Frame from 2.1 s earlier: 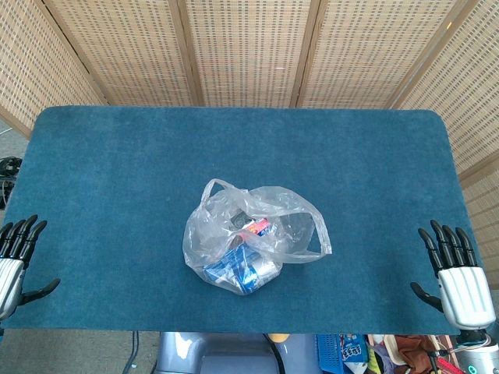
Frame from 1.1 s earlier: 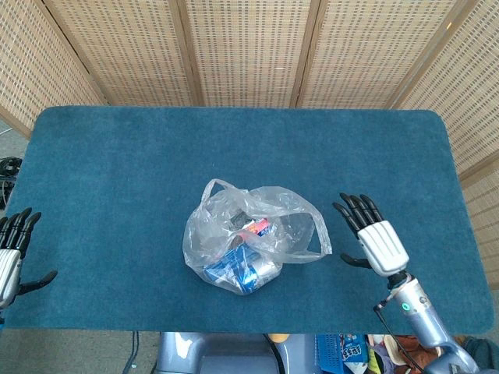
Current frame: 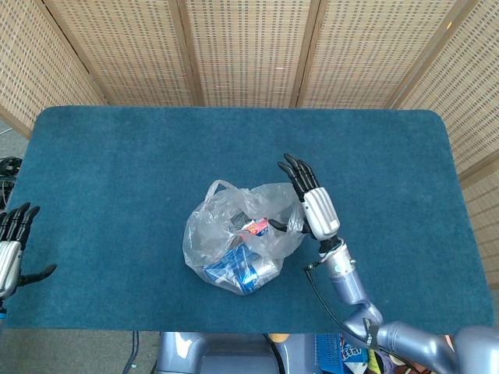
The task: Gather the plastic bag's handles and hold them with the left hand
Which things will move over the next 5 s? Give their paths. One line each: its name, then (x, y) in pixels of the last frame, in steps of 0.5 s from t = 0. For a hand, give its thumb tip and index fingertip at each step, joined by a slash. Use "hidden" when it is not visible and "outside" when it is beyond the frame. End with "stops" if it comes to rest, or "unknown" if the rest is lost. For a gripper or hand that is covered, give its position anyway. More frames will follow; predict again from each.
left robot hand: (56, 265)/(40, 207) (57, 266)/(41, 207) (64, 264)/(48, 206) (117, 259)/(108, 197) (157, 246)/(172, 189) (161, 219)/(172, 177) (183, 220)/(201, 186) (194, 215)/(219, 183) (206, 212)/(231, 185) (212, 221)/(230, 215) (211, 236)/(239, 236)
right robot hand: (269, 221)/(278, 163) (269, 203)/(291, 143) (286, 186)/(293, 144) (284, 195)/(283, 154) (291, 194)/(288, 153) (292, 192)/(292, 151) (292, 193)/(290, 152) (293, 194)/(291, 153) (293, 197)/(291, 157) (297, 196)/(294, 155) (299, 192)/(297, 151)

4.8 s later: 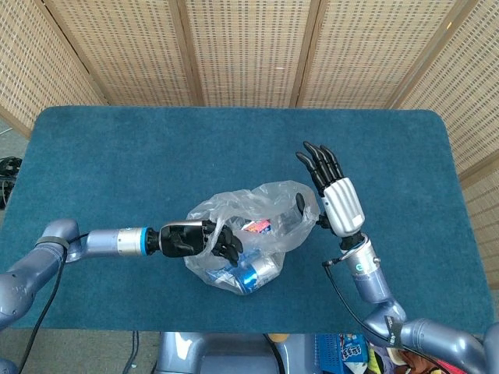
clear plastic bag with groceries: (246, 237) (246, 236) (245, 236) (241, 238) (237, 239) (235, 242) (235, 242) (236, 242) (236, 241) (238, 238) (241, 236)
left robot hand: (214, 227)/(232, 238) (207, 251)/(250, 231) (218, 249)/(252, 210) (231, 252)/(260, 209) (239, 256)/(268, 210) (253, 259)/(277, 215) (261, 254)/(282, 212) (269, 251)/(289, 207) (268, 249)/(290, 205) (267, 249)/(291, 204) (264, 246)/(292, 200)
right robot hand: (299, 193)/(296, 153) (299, 190)/(298, 148) (293, 191)/(290, 147) (269, 200)/(259, 157) (243, 192)/(228, 146) (225, 192)/(204, 147) (218, 197)/(196, 155) (218, 207)/(196, 158) (244, 219)/(214, 156) (267, 223)/(249, 163) (308, 225)/(300, 169)

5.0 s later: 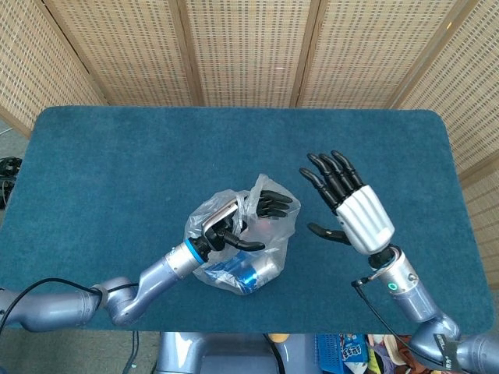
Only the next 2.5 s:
clear plastic bag with groceries: (241, 236) (243, 233) (240, 230) (235, 228) (226, 230) (221, 231)
left robot hand: (264, 246)/(292, 200) (264, 239)/(298, 195) (248, 220)/(258, 206) (223, 208)/(212, 198) (205, 194)/(189, 193) (195, 185)/(178, 192)
right robot hand: (308, 225)/(300, 169) (370, 221)/(379, 165) (395, 222)/(414, 169) (396, 225)/(421, 173) (393, 233)/(417, 180) (391, 238)/(415, 184)

